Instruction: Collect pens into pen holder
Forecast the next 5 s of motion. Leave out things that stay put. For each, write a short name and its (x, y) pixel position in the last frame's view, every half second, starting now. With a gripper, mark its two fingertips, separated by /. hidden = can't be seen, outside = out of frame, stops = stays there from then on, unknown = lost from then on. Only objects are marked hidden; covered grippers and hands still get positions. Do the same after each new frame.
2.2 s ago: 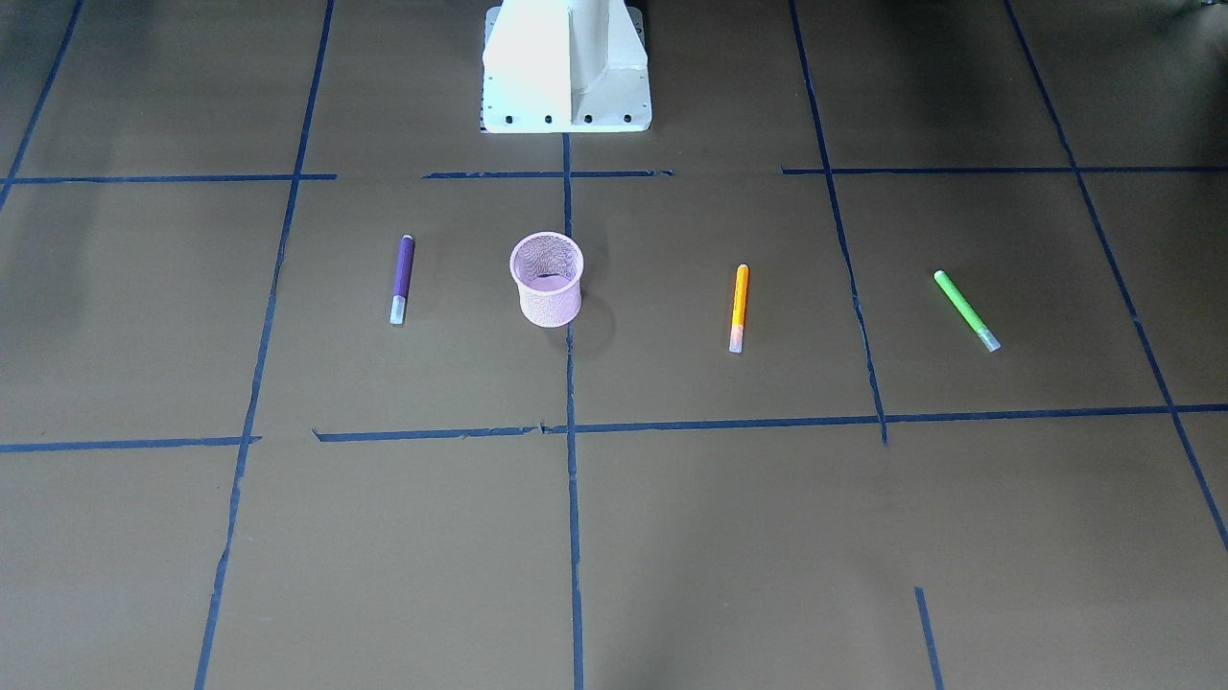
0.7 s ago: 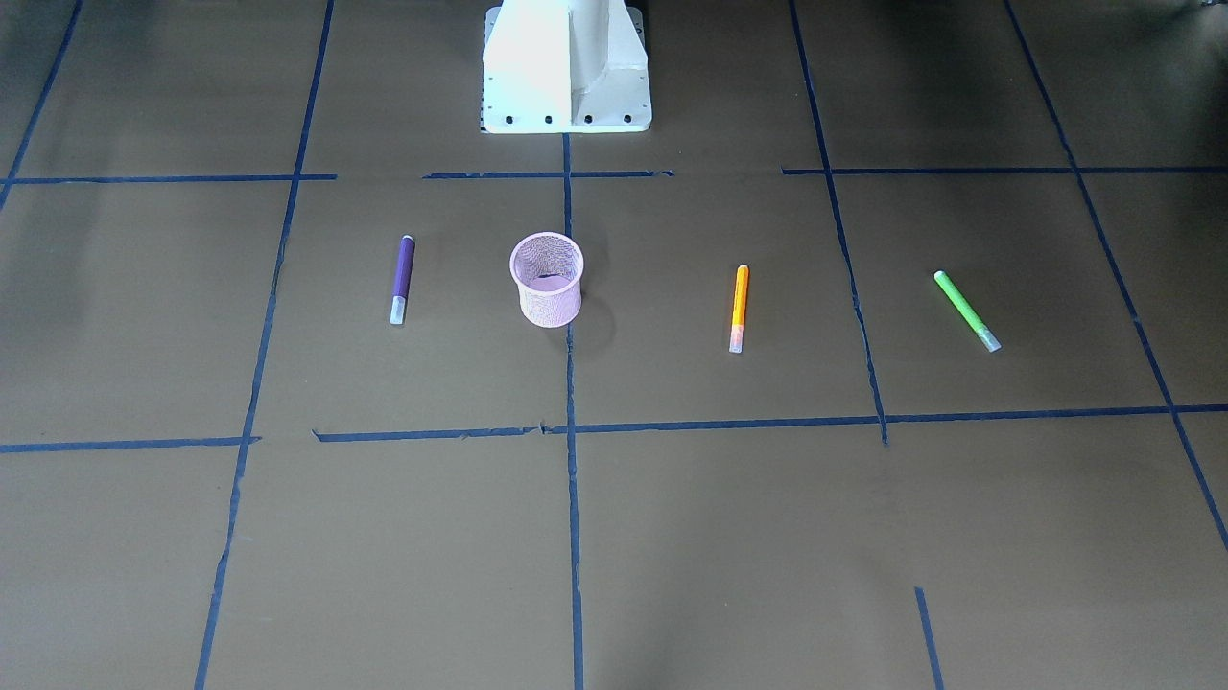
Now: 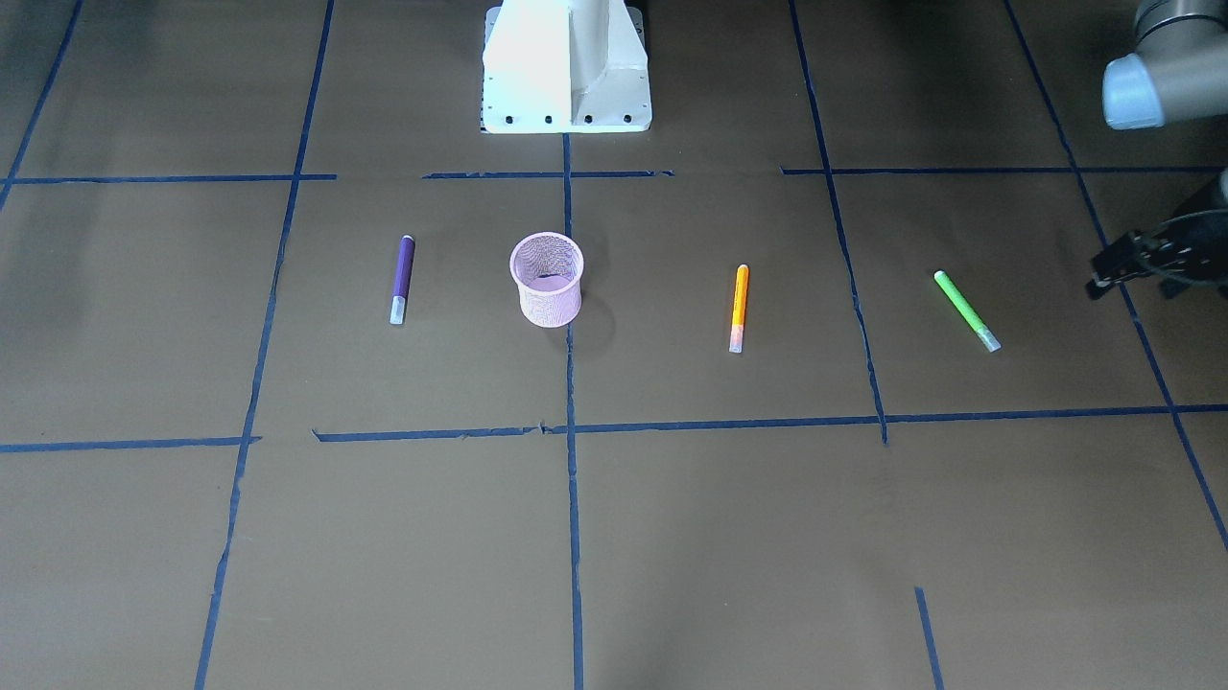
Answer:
green pen: (965, 310) (965, 310) (965, 310) (966, 310) (966, 310) (958, 311) (931, 313) (904, 315) (803, 306) (659, 290) (575, 275)
robot's left gripper: (1163, 293)/(1094, 294) (1058, 312)/(998, 320) (1005, 313)/(956, 322) (987, 328)/(953, 336) (983, 329)/(958, 334) (983, 327)/(960, 333) (971, 328)/(961, 330) (926, 331)/(914, 330) (824, 344)/(810, 339) (659, 316)/(645, 310) (577, 291)/(563, 286)

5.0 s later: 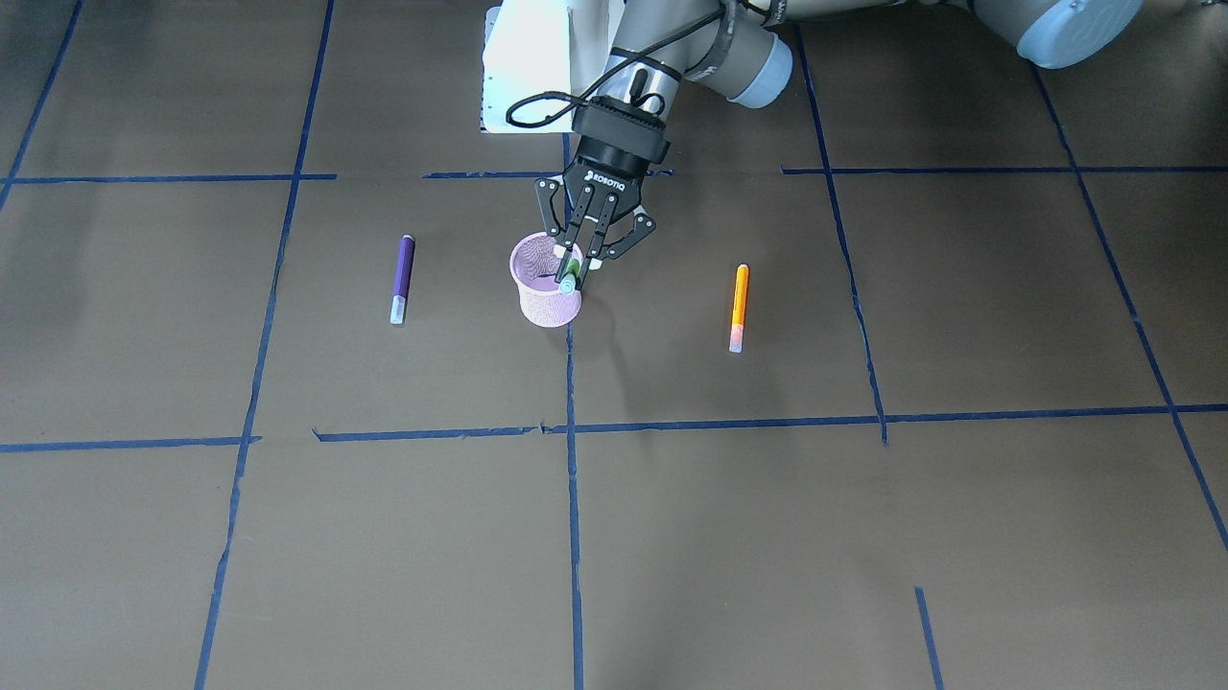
robot's left gripper: (576, 292)/(562, 286) (559, 291)/(546, 287) (554, 283)/(518, 271) (567, 273)/(497, 248) (615, 272)/(546, 250) (715, 267)/(646, 255) (795, 259)/(725, 253) (818, 253)/(748, 248) stops

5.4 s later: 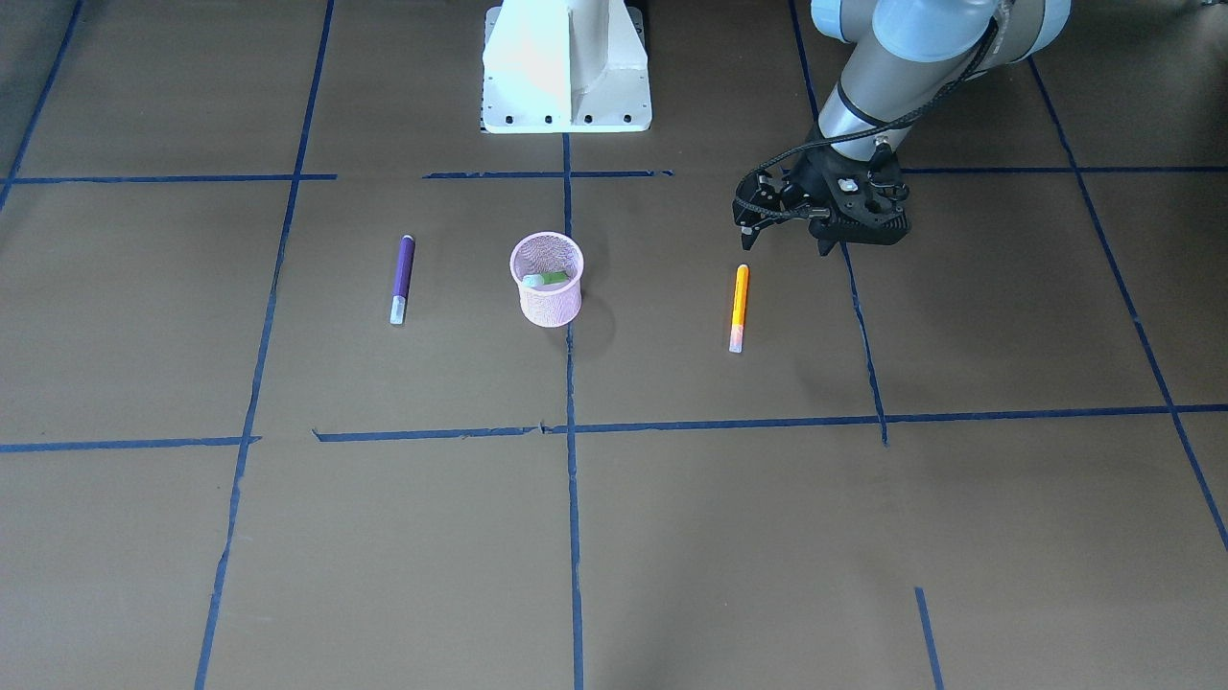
robot's right gripper: outside outside outside outside outside outside outside outside outside (31, 365)/(15, 369) (261, 344)/(247, 348)

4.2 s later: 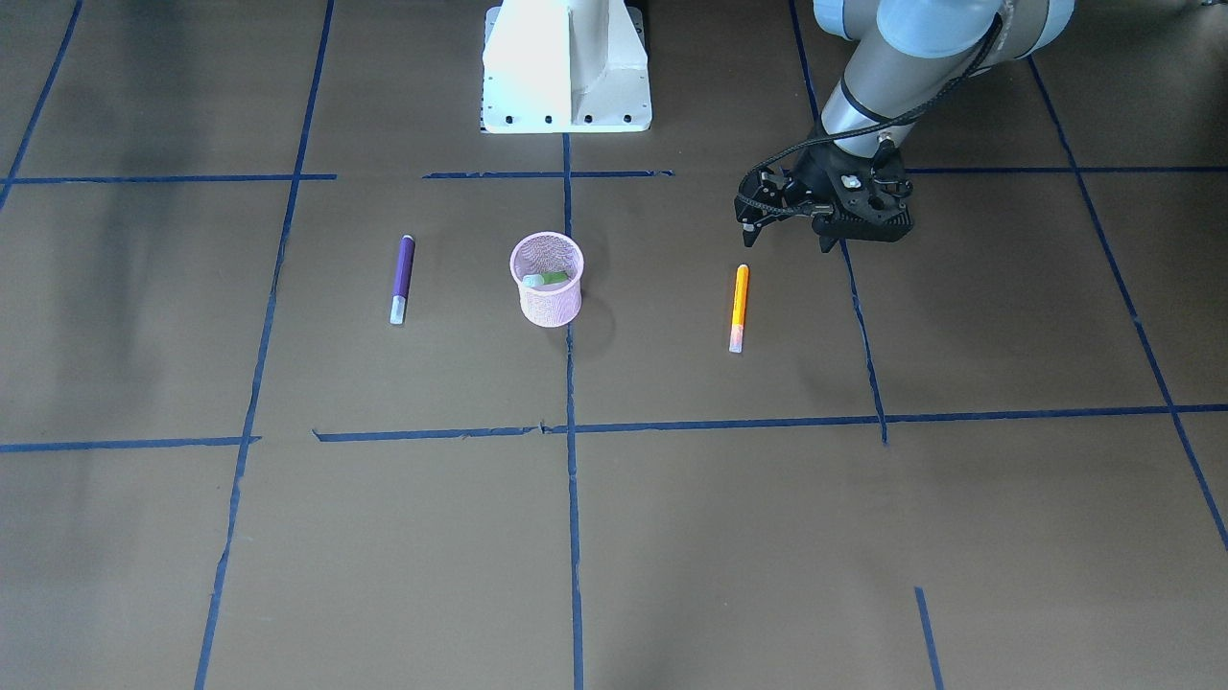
yellow pen: hidden hidden (319, 322) (434, 267) (516, 234) (526, 246) (536, 258) stops
robot's left gripper: (819, 249)/(749, 244) (817, 249)/(747, 244) (813, 249)/(743, 244) (812, 249)/(742, 244) (811, 249)/(741, 244) (811, 249)/(741, 244) (810, 247)/(740, 241) (811, 248)/(740, 242) (810, 254)/(740, 249) (791, 277)/(723, 273) (773, 317)/(711, 314)
robot's right gripper: outside (116, 366)/(101, 370) (339, 324)/(325, 327) (494, 250)/(480, 255) (525, 230)/(512, 234) (527, 241)/(514, 244) (543, 231)/(518, 237) (571, 213)/(505, 231) (543, 227)/(471, 233) (486, 234)/(413, 231) (445, 237)/(370, 235)

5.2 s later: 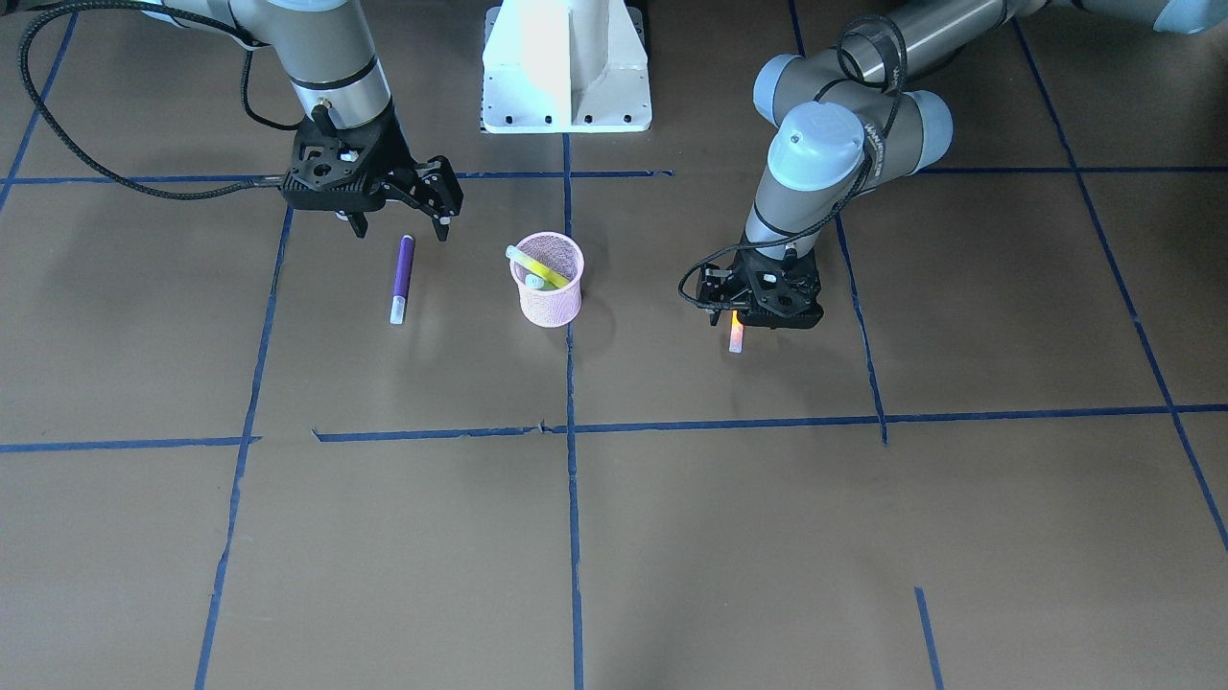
orange pen: (739, 309) (739, 309) (739, 309) (738, 309) (738, 309) (737, 309) (712, 288) (677, 271) (619, 263) (561, 254) (543, 257)
robot's left gripper: (771, 324)/(714, 320) (762, 323)/(715, 321) (750, 324)/(725, 322) (751, 324)/(725, 323) (751, 325)/(727, 324) (744, 324)/(732, 324) (722, 310)/(710, 309) (671, 282)/(657, 279) (593, 254)/(580, 249) (547, 262)/(533, 257) (540, 280)/(527, 274)

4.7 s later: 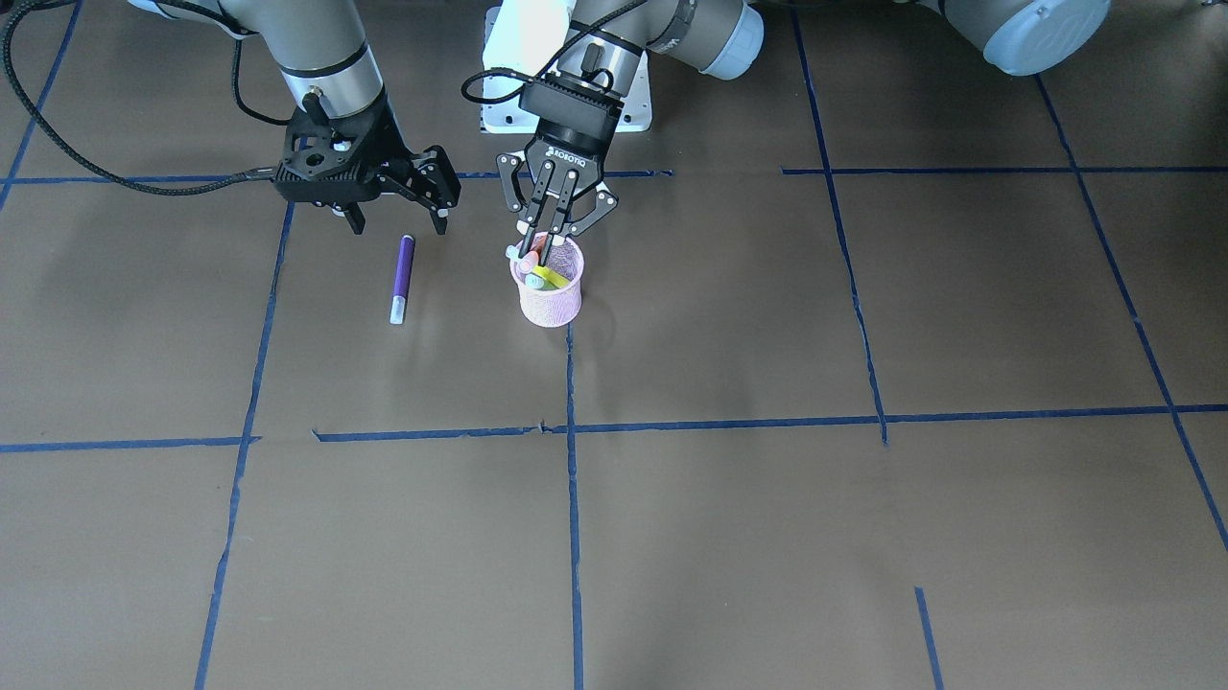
orange pen: (539, 251) (545, 260) (551, 269) (556, 278) stops
robot's left gripper: (540, 268)/(526, 263) (541, 288)/(528, 283) (538, 289)/(519, 280) (558, 281)/(491, 246) (582, 284)/(512, 249) (692, 272)/(616, 249) (751, 255)/(673, 241) (761, 252)/(683, 239) stops
robot's right gripper: (442, 230)/(365, 231) (440, 231)/(363, 232) (437, 232)/(361, 233) (435, 234)/(358, 235) (435, 233)/(358, 234) (429, 234)/(353, 235) (428, 247)/(354, 245) (427, 267)/(359, 263) (435, 293)/(374, 291) (429, 303)/(377, 301) (423, 308)/(381, 305)

